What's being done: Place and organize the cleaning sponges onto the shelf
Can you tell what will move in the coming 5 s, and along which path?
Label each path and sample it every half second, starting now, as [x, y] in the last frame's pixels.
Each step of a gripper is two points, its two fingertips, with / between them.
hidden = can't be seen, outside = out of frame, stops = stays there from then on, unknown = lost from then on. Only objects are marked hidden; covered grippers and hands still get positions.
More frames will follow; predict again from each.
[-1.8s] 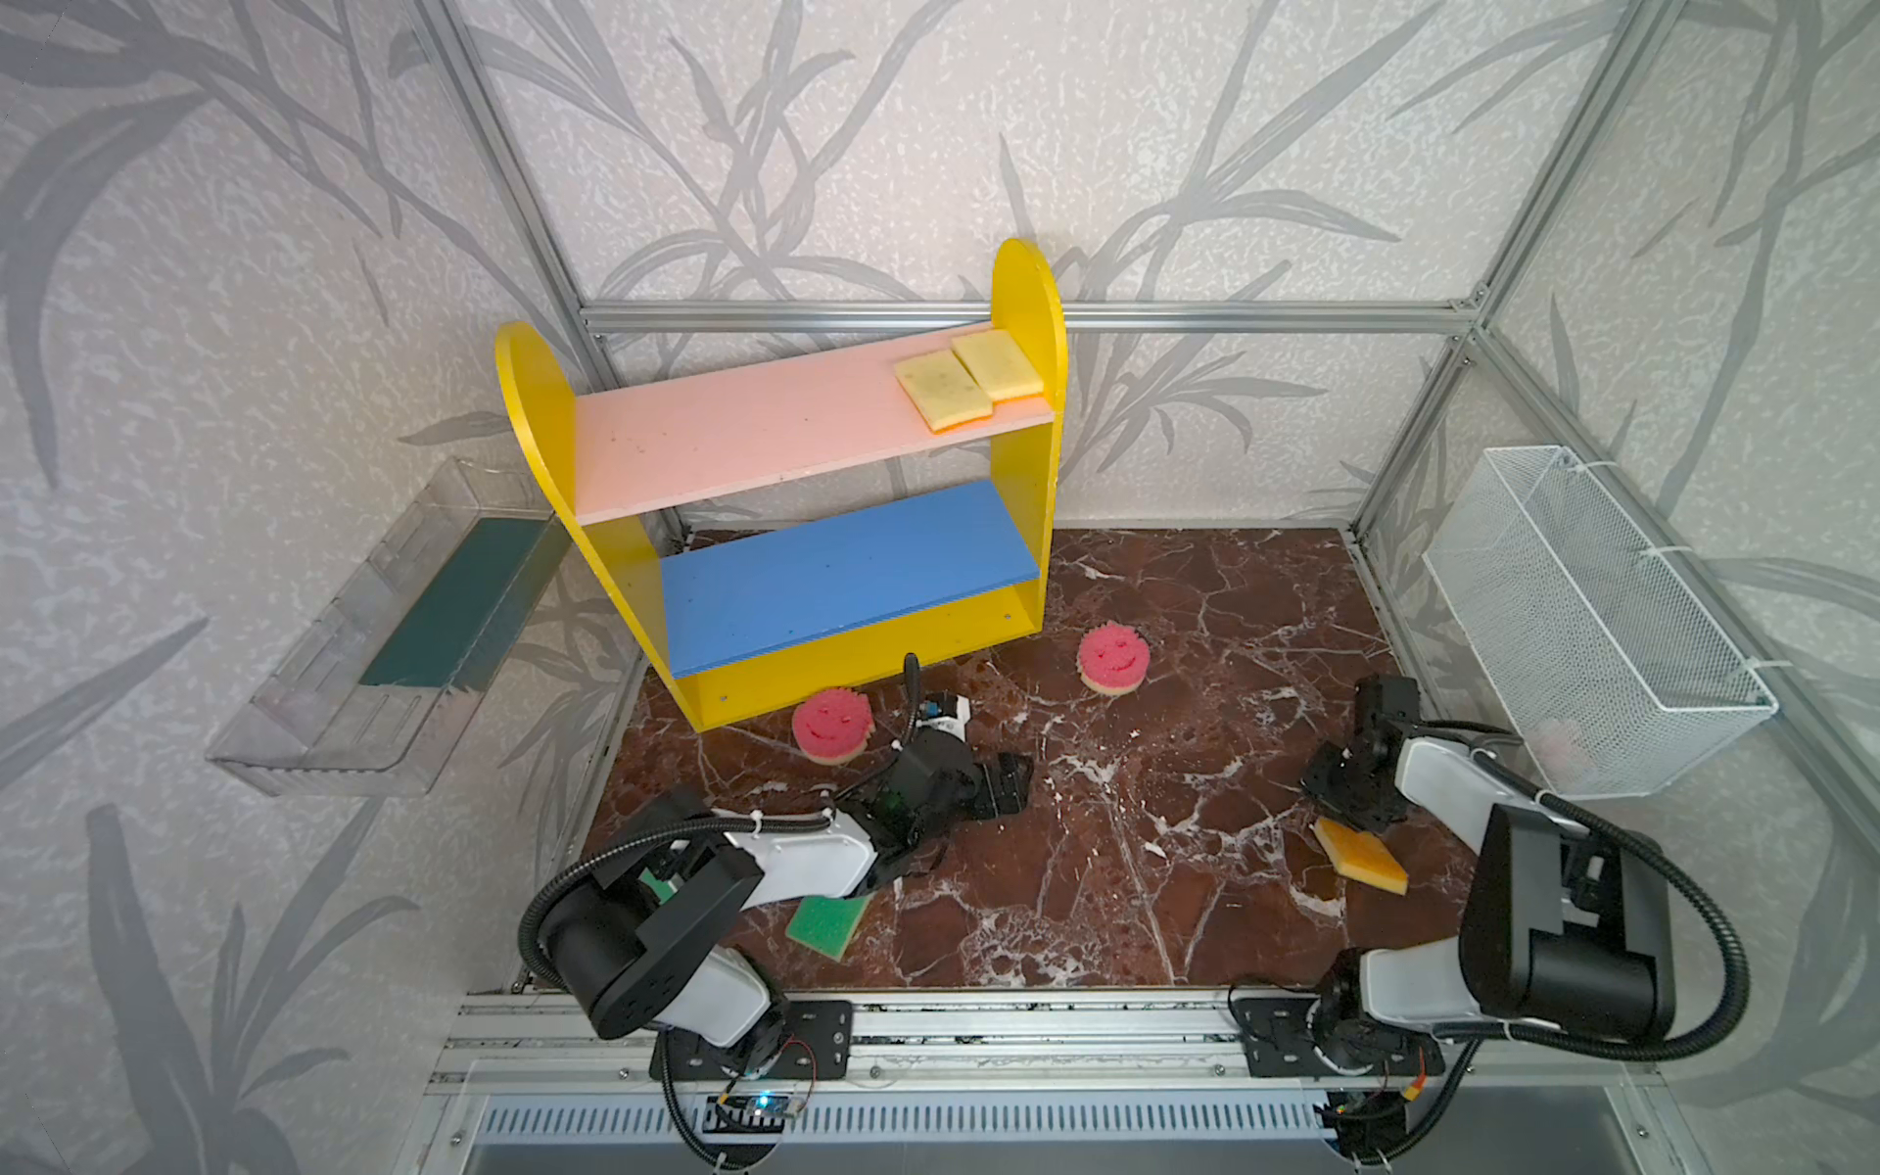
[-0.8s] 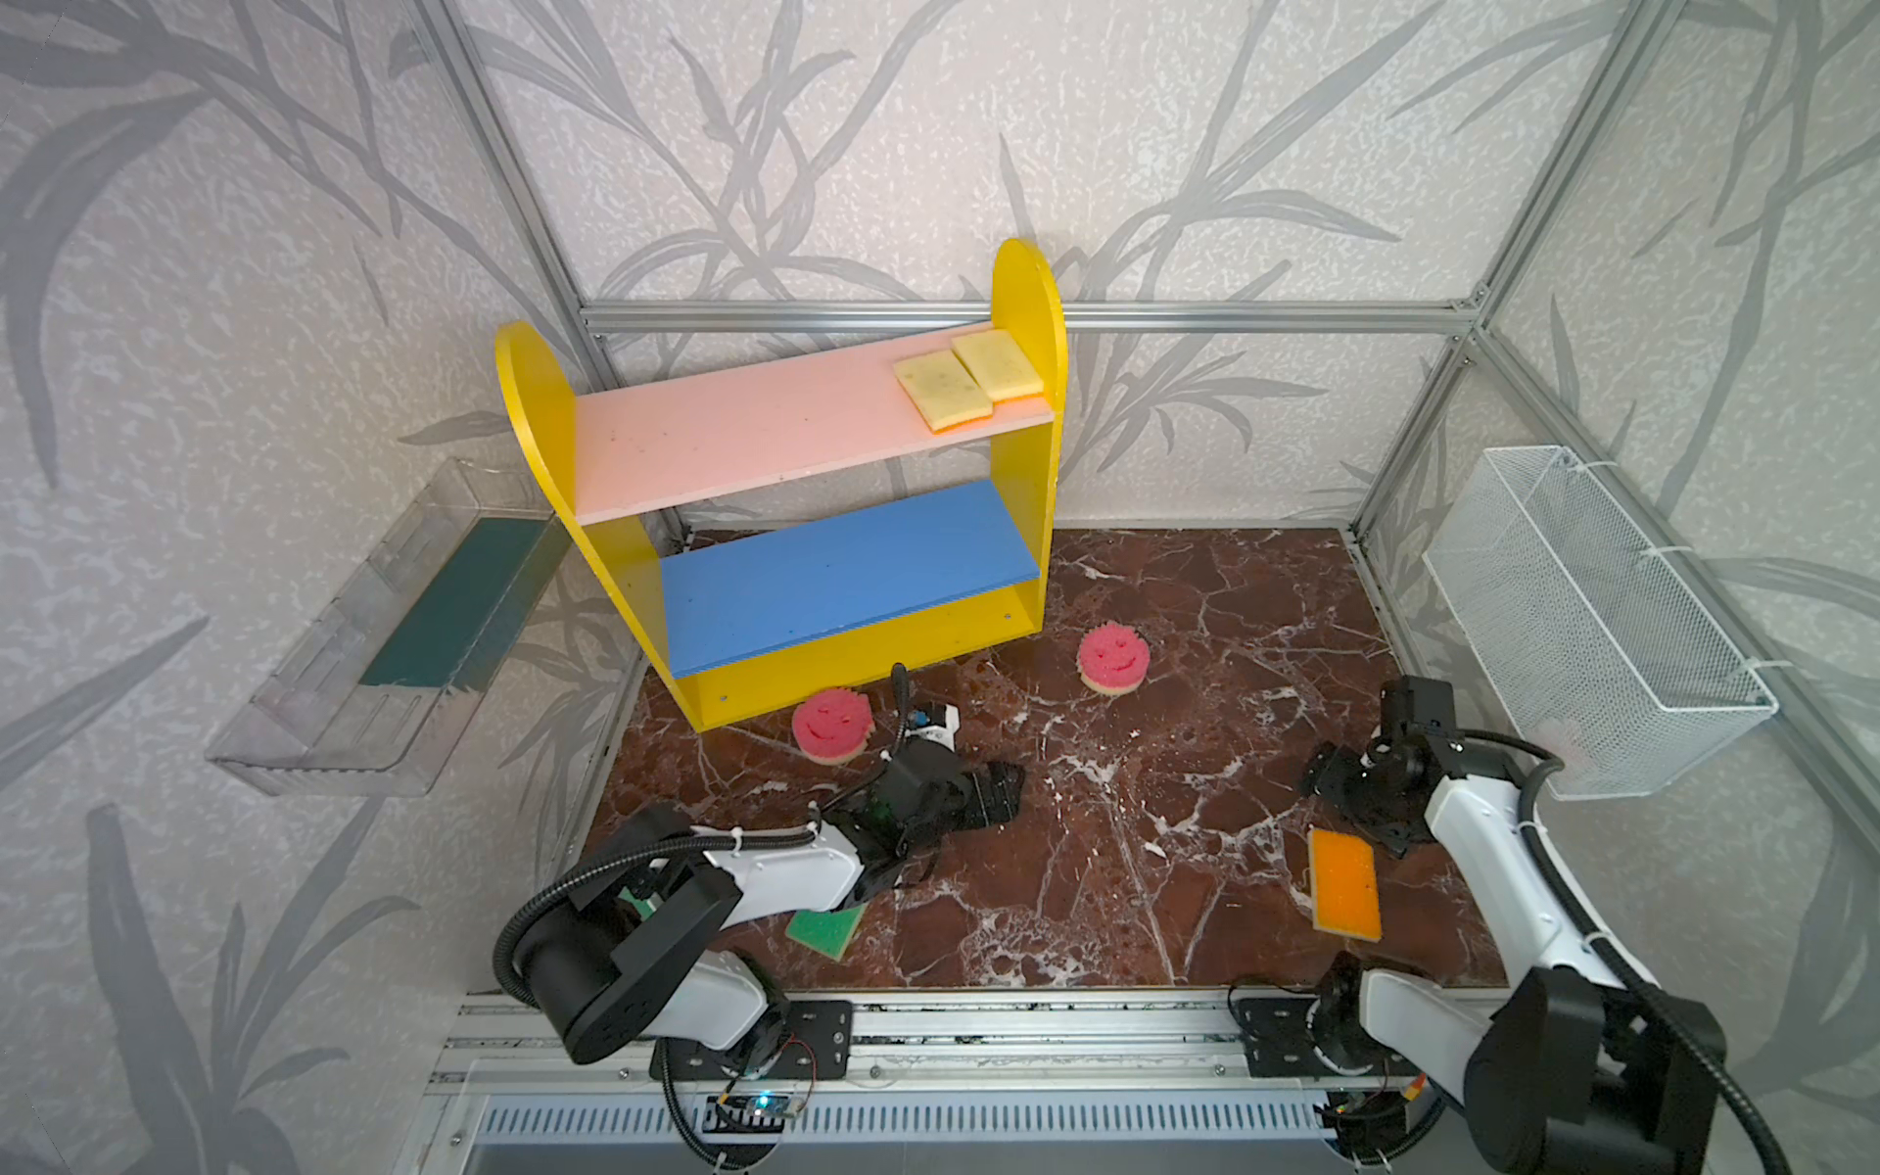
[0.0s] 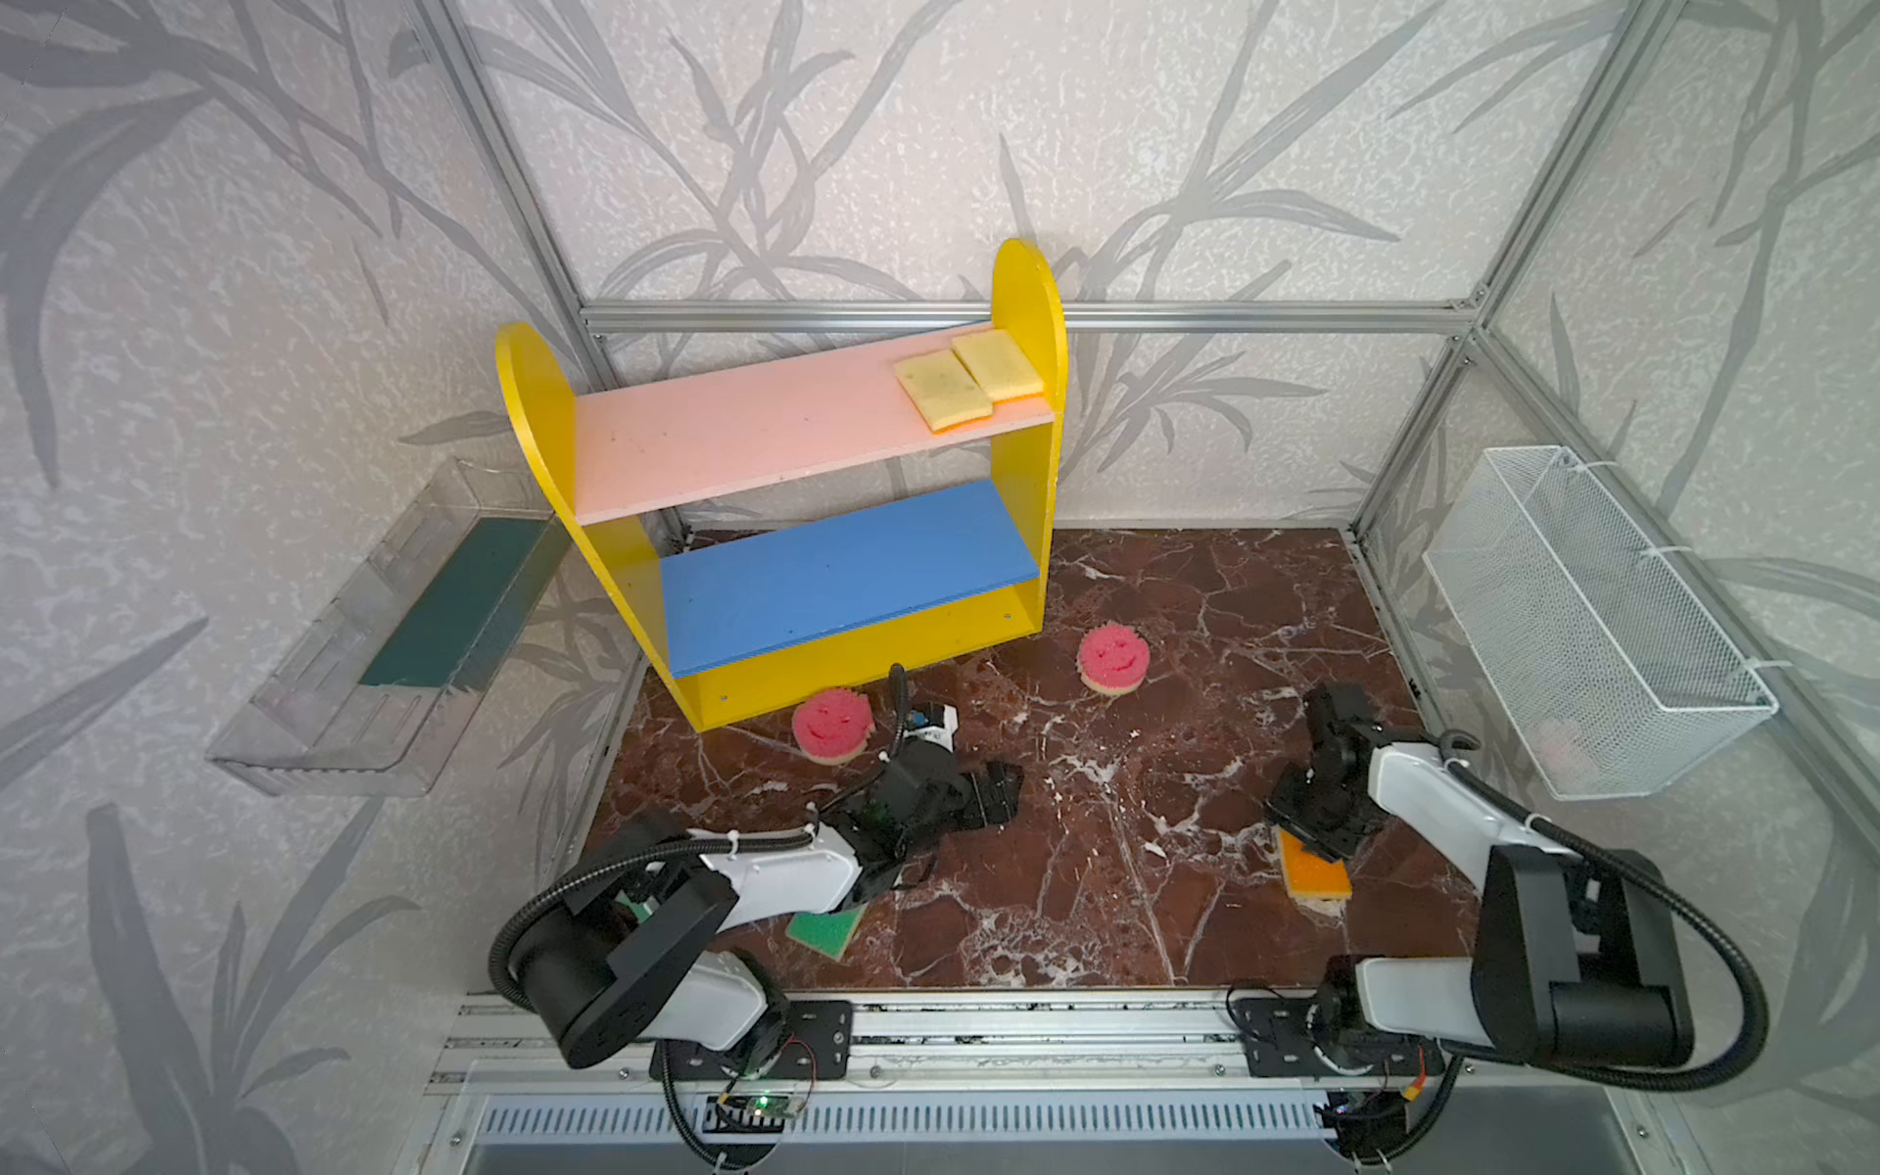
yellow and orange sponge: [1310, 858] [1196, 792] [1128, 752] [1128, 752] [1128, 752] [1071, 723] [1014, 693] [1008, 689] [1004, 691] [991, 698] [950, 739]
robot's left gripper: [962, 781]/[1021, 773] [938, 768]/[1000, 759] [923, 758]/[985, 746] [945, 740]/[1007, 727] [948, 733]/[1010, 721] [929, 707]/[987, 693] [924, 674]/[969, 664] [945, 656]/[989, 645] [975, 670]/[1006, 662] [977, 670]/[983, 668] [937, 692]/[943, 691]
robot's right gripper: [1265, 824]/[1298, 847] [1092, 731]/[1139, 748] [1096, 738]/[1159, 728] [1110, 767]/[1169, 746] [1109, 773]/[1158, 752] [1092, 759]/[1120, 748] [1014, 705]/[1023, 706] [1005, 697]/[1017, 699] [998, 704]/[1012, 703] [991, 707]/[1015, 704] [1027, 718]/[1064, 715]

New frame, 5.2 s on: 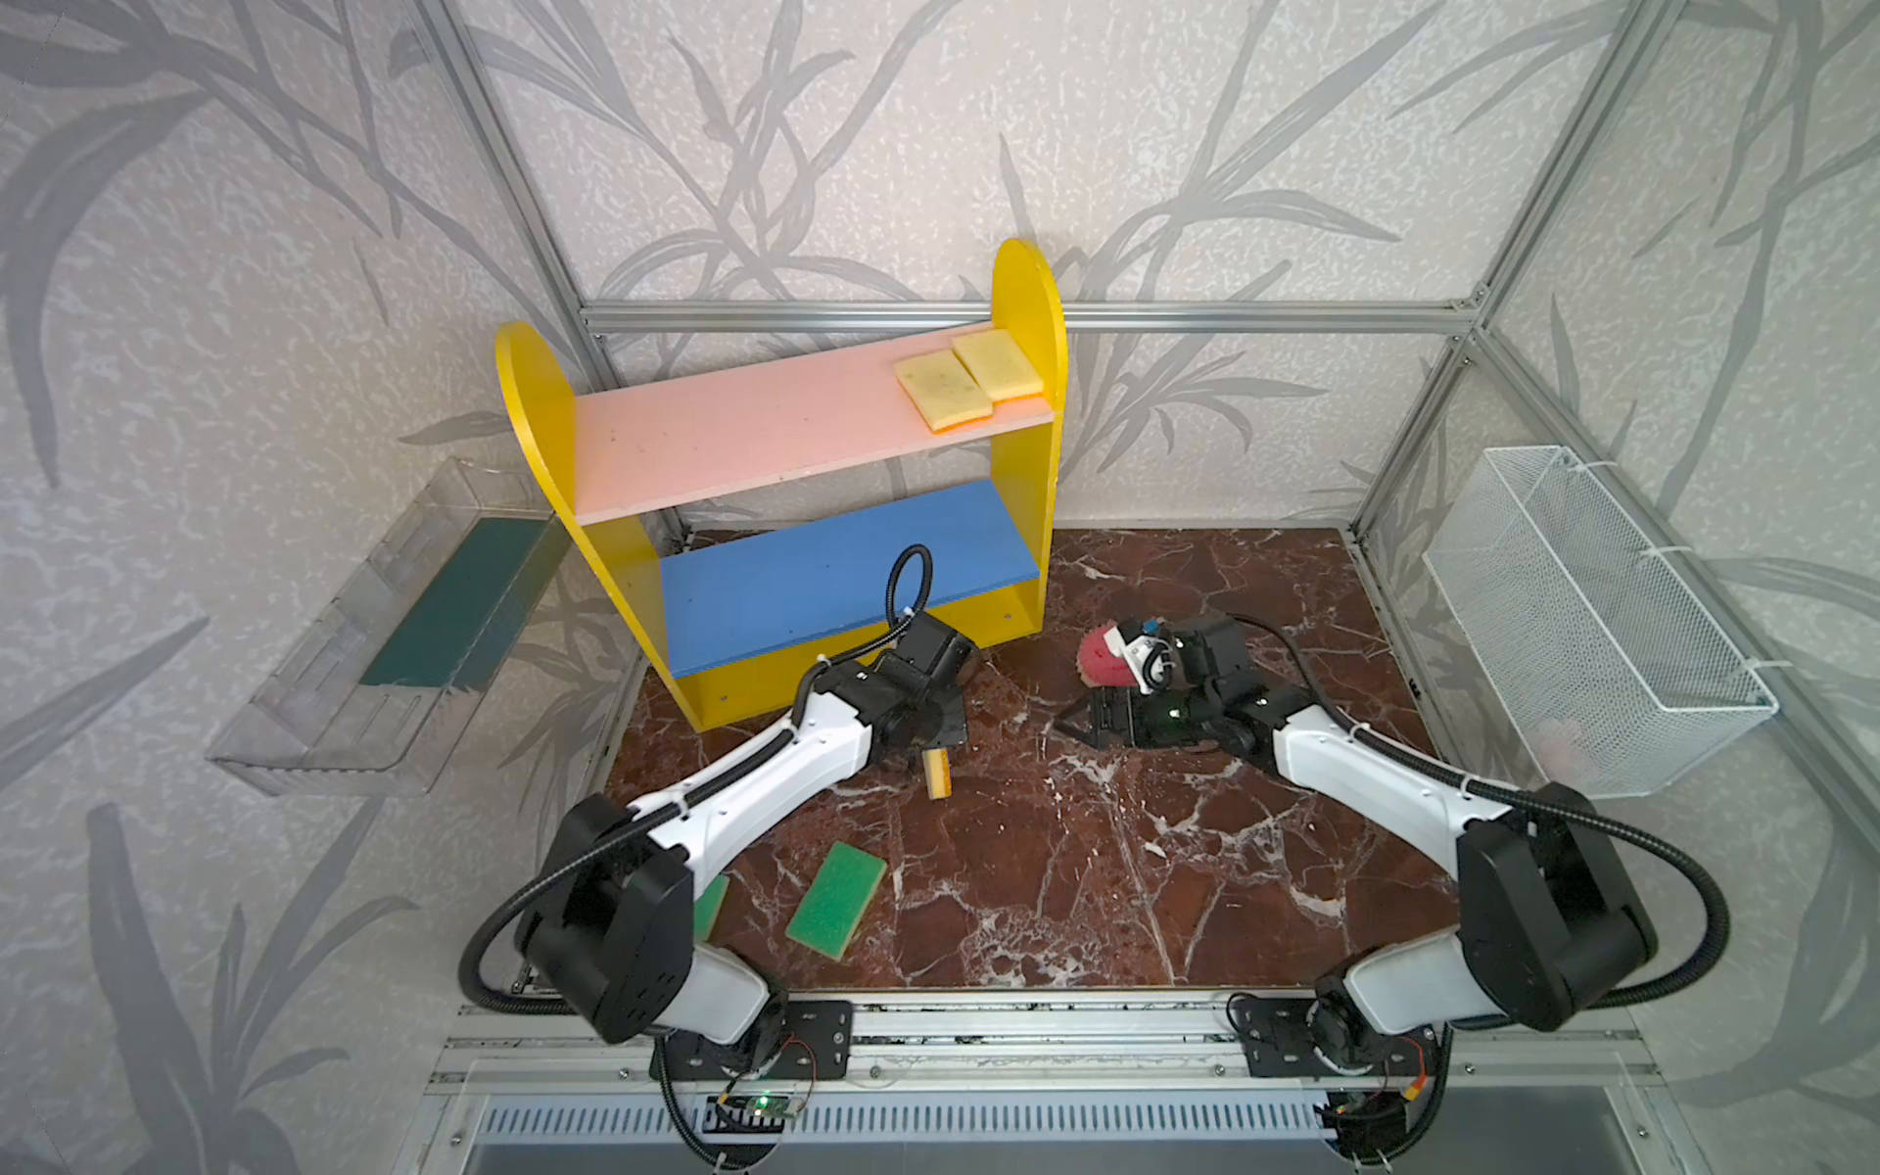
yellow and orange sponge: [934, 758] [968, 769] [997, 779] [1005, 781] [1007, 781] [1007, 781] hidden hidden hidden [969, 593] [901, 434]
robot's left gripper: [934, 722]/[940, 722] [958, 735]/[1002, 733] [994, 723]/[1048, 721] [968, 756]/[1040, 753] [978, 777]/[1049, 774] [979, 784]/[1049, 781] [978, 793]/[1038, 789] [981, 795]/[1033, 791] [976, 767]/[1028, 764] [934, 645]/[995, 640] [858, 491]/[926, 480]
robot's right gripper: [1057, 723]/[1101, 724] [1097, 708]/[1141, 723] [1098, 707]/[1142, 722] [1100, 706]/[1145, 720] [1102, 709]/[1148, 723] [1101, 711]/[1147, 725] [1101, 712]/[1146, 726] [1101, 712]/[1146, 726] [1101, 712]/[1146, 726] [1102, 711]/[1148, 723] [1102, 692]/[1149, 701]

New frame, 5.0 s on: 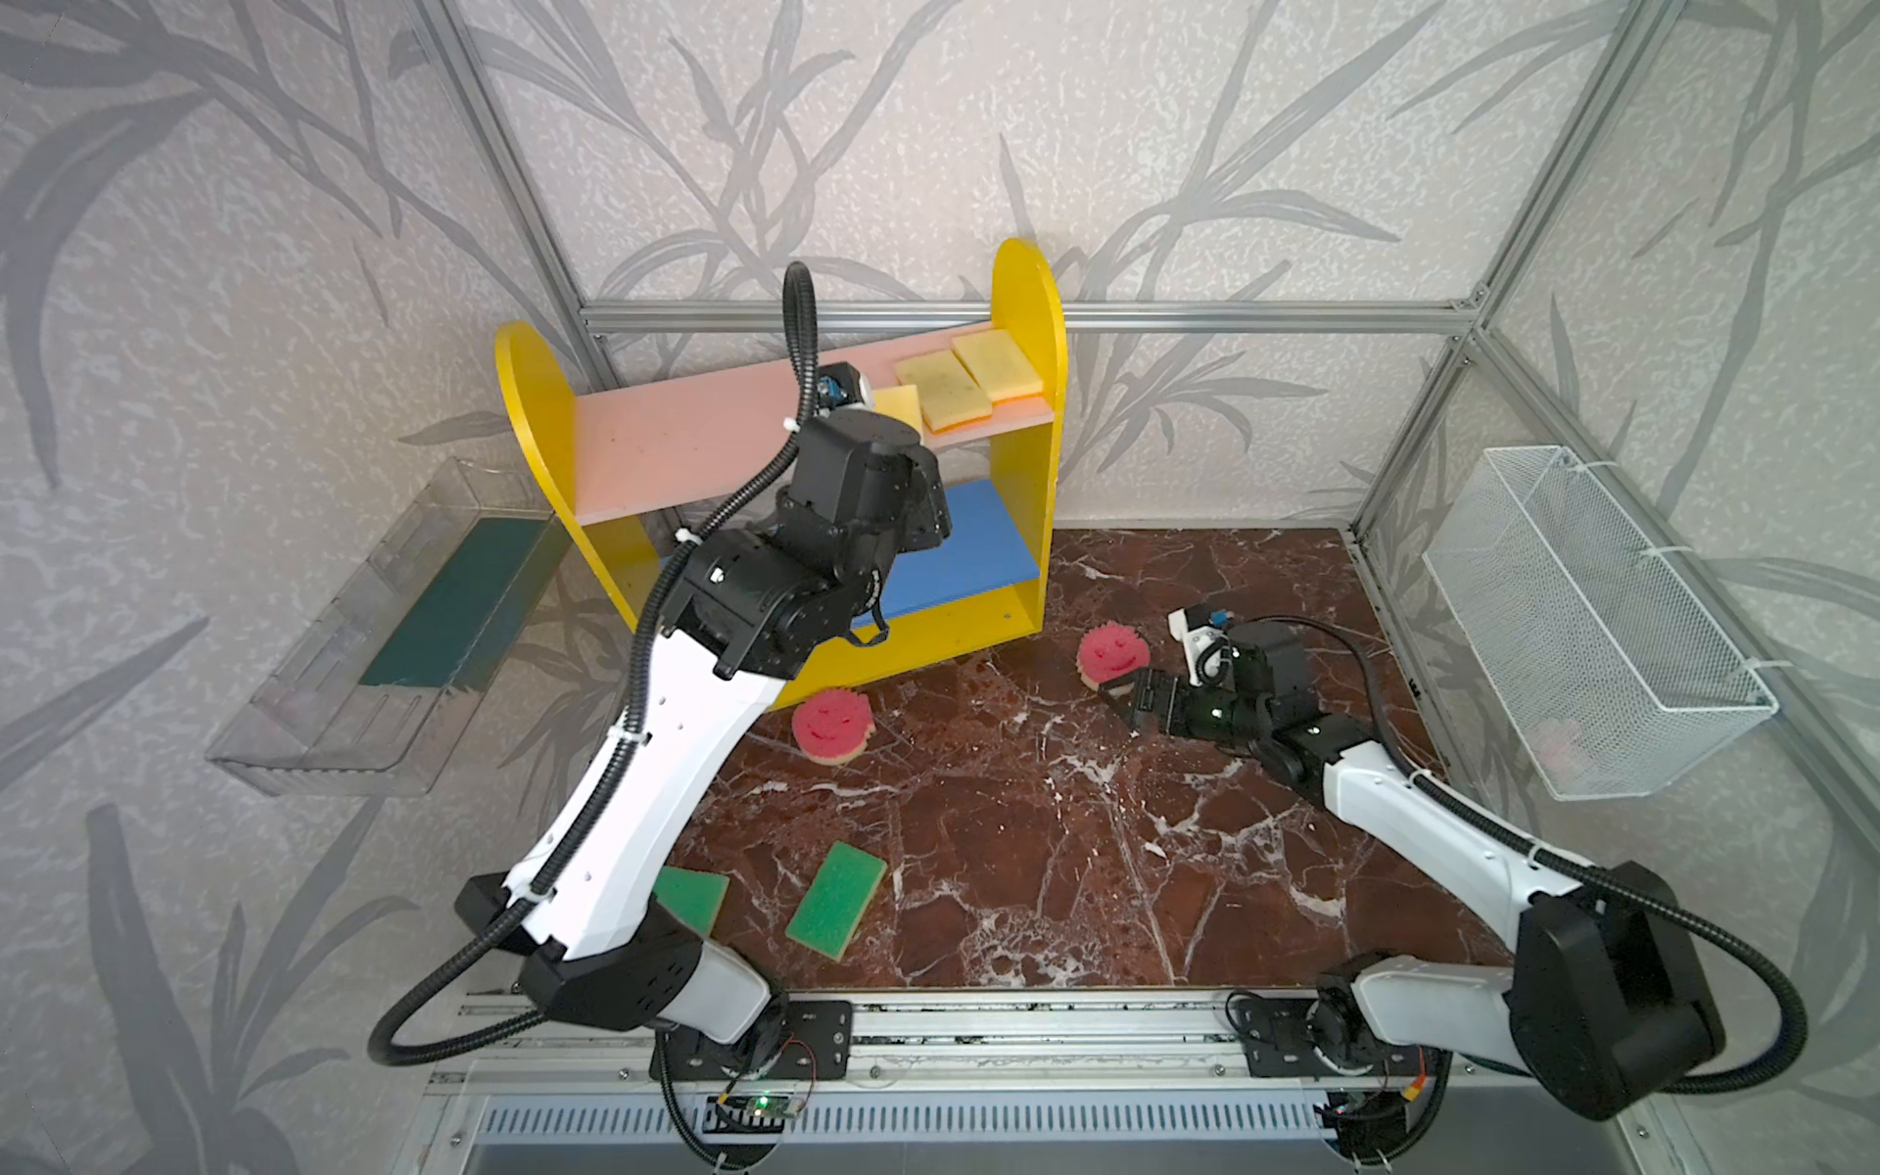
yellow and orange sponge: [896, 423] [890, 400] [887, 388] [885, 388] [877, 385] [878, 390] [886, 393] [898, 392] stops
robot's left gripper: [857, 482]/[925, 471] [843, 418]/[906, 404] [847, 419]/[907, 401] [841, 418]/[910, 394] [842, 411]/[913, 385] [841, 433]/[907, 407] [848, 434]/[913, 406] [881, 433]/[947, 407] [868, 426]/[936, 401] [802, 495]/[880, 468] [780, 615]/[854, 591]
robot's right gripper: [1100, 691]/[1148, 700] [1093, 699]/[1142, 707] [1089, 699]/[1138, 707] [1088, 700]/[1136, 707] [1086, 704]/[1135, 711] [1085, 705]/[1133, 712] [1082, 708]/[1131, 715] [1082, 709]/[1131, 716] [1083, 709]/[1131, 716] [1070, 624]/[1107, 619] [977, 453]/[1008, 447]

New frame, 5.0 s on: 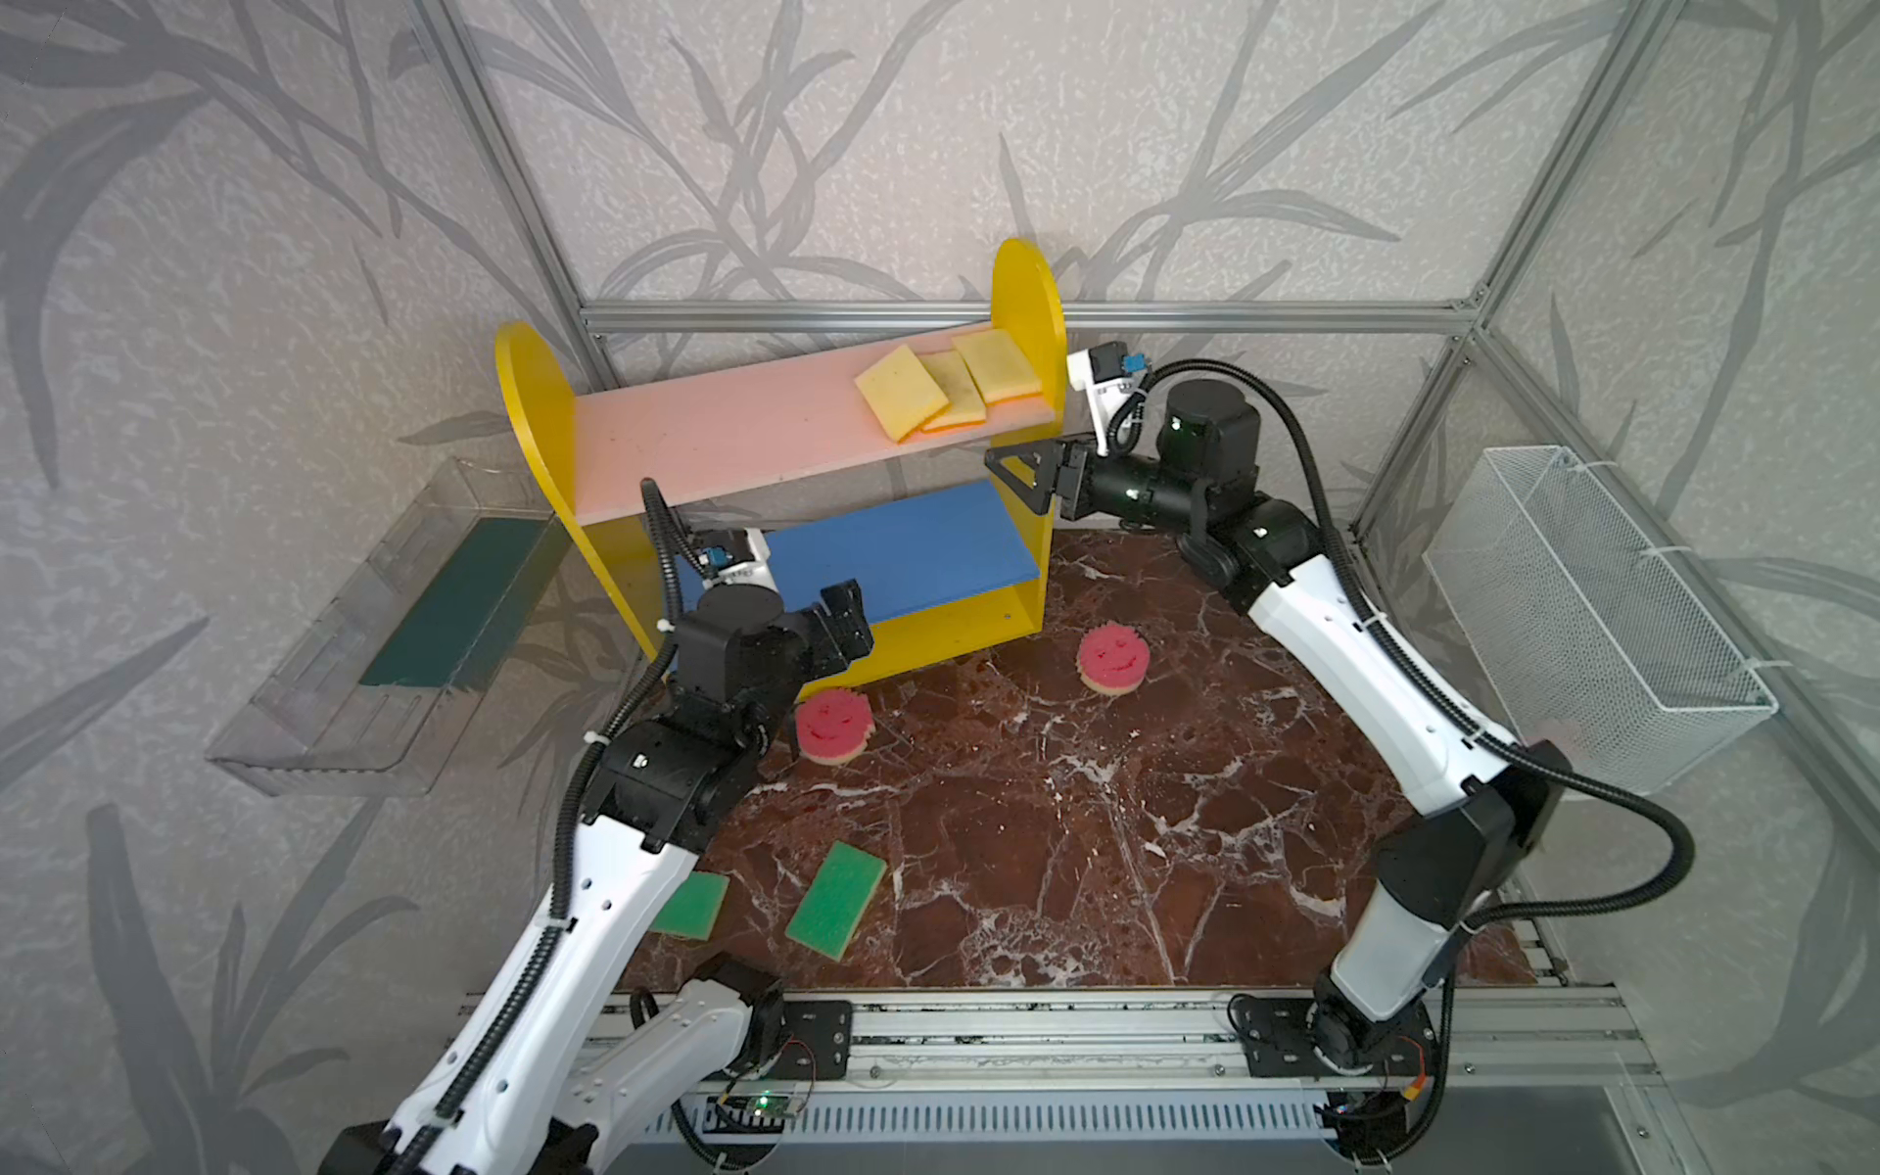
robot's left gripper: [779, 609]/[855, 585] [793, 671]/[862, 649] [804, 683]/[872, 663] [805, 685]/[872, 665] [806, 689]/[872, 669] [808, 693]/[874, 674] [808, 696]/[875, 677] [808, 696]/[875, 677] [808, 697]/[875, 678] [808, 683]/[875, 664] [802, 662]/[870, 642]
robot's right gripper: [986, 458]/[1017, 452] [909, 409]/[946, 401] [914, 407]/[957, 404] [916, 392]/[959, 390] [913, 394]/[950, 394] [920, 392]/[946, 392] [924, 390]/[942, 390] [930, 392]/[933, 392] [930, 391]/[932, 391] [924, 401]/[925, 400] [902, 399]/[942, 391]

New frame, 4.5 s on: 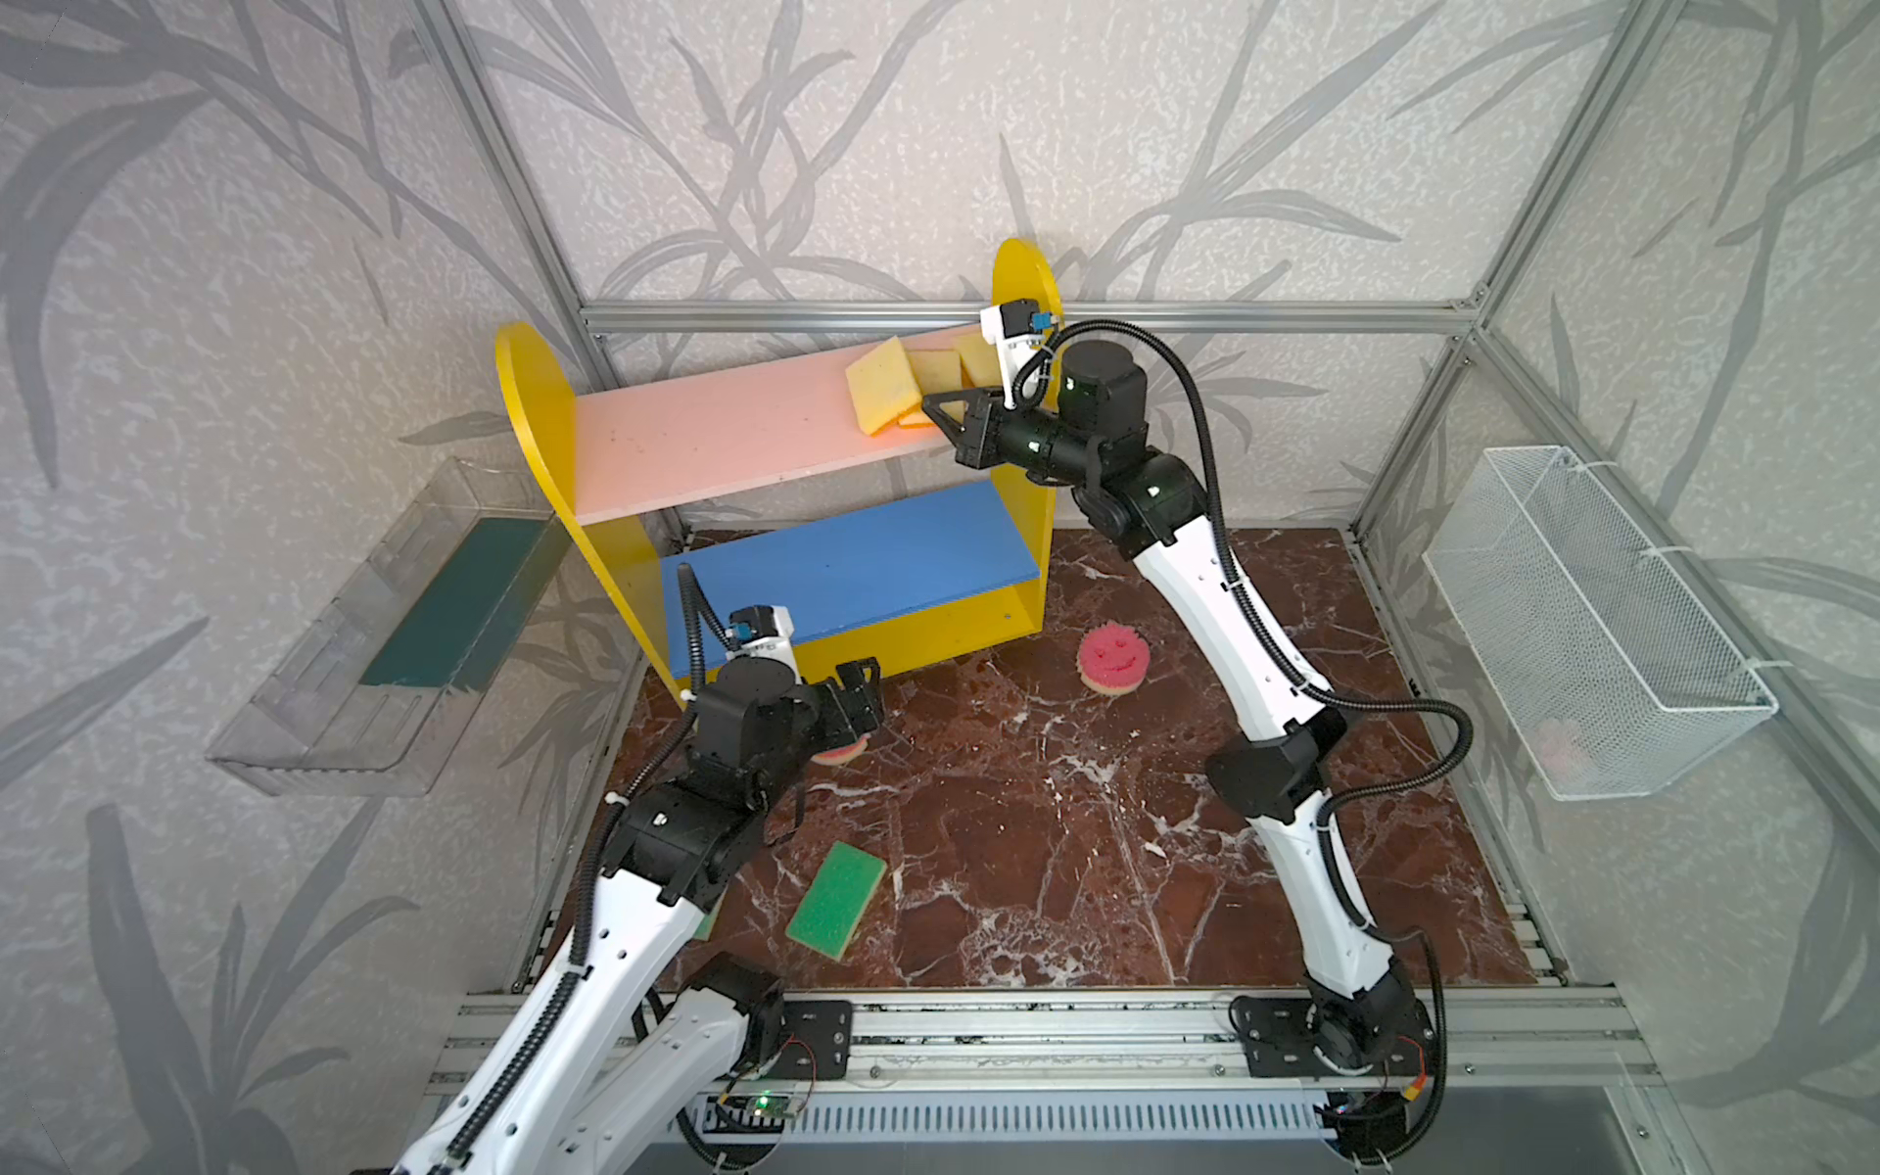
robot's right gripper: [924, 401]/[925, 400] [902, 399]/[942, 391] [899, 386]/[946, 378] [886, 403]/[928, 392] [907, 414]/[942, 401] [914, 424]/[973, 395] [906, 414]/[965, 377] [894, 413]/[946, 393] [898, 412]/[931, 400] [910, 407]/[924, 402] [913, 406]/[914, 405]

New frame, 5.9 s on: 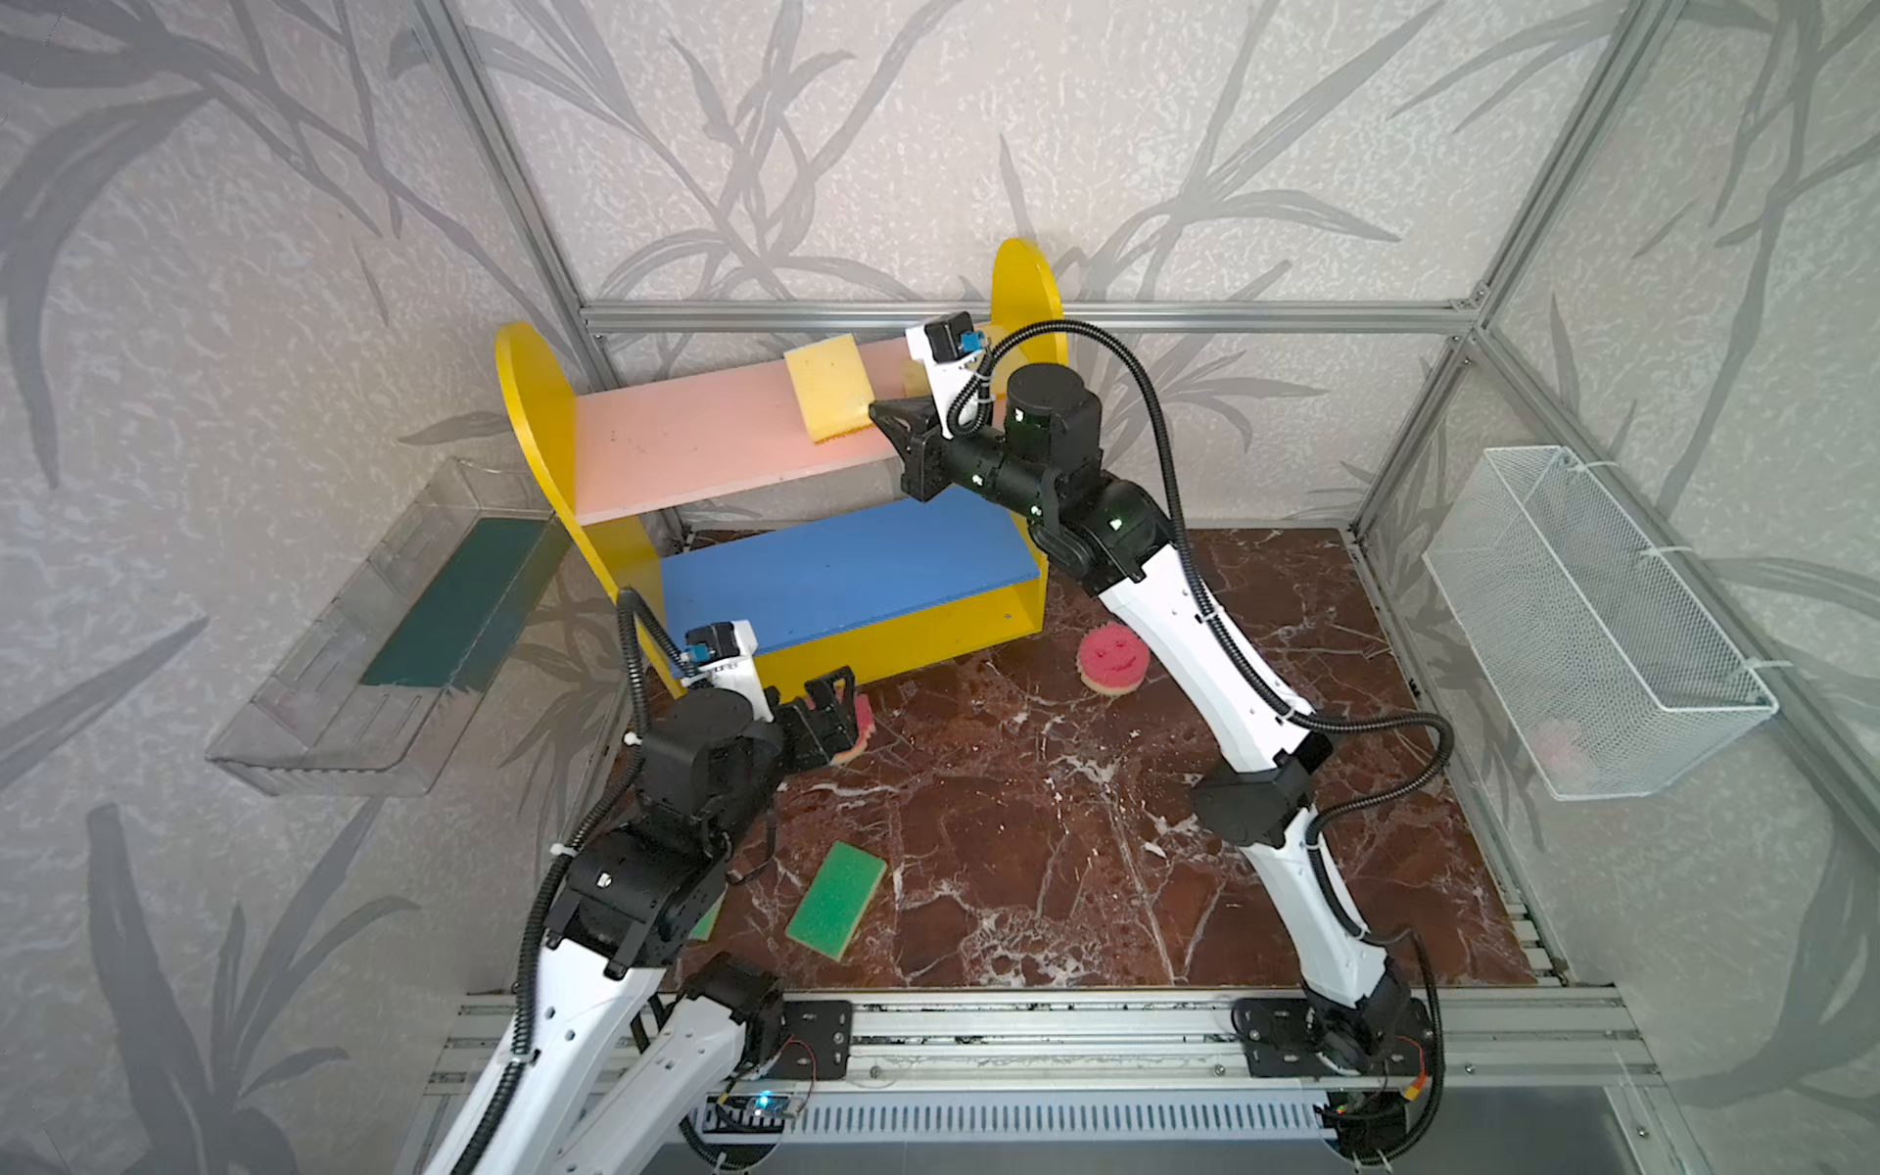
yellow and orange sponge: [831, 385] [848, 392] [864, 400] [861, 405] [861, 405] [858, 415] [860, 417] [861, 417] [862, 415] [874, 413] [887, 411]
robot's left gripper: [779, 692]/[849, 672] [778, 696]/[847, 676] [778, 687]/[848, 668] [763, 590]/[841, 571] [745, 562]/[827, 541] [766, 535]/[824, 518] [765, 468]/[830, 444] [794, 438]/[861, 414] [807, 432]/[871, 406] [843, 412]/[904, 384] [840, 417]/[904, 387]
robot's right gripper: [875, 406]/[876, 405] [882, 406]/[889, 403] [868, 416]/[907, 398] [856, 429]/[906, 402] [869, 433]/[911, 411] [880, 432]/[899, 419] [930, 464]/[959, 443] [1032, 593]/[1070, 560] [1063, 656]/[1101, 630] [1069, 675]/[1106, 650] [1054, 626]/[1067, 619]

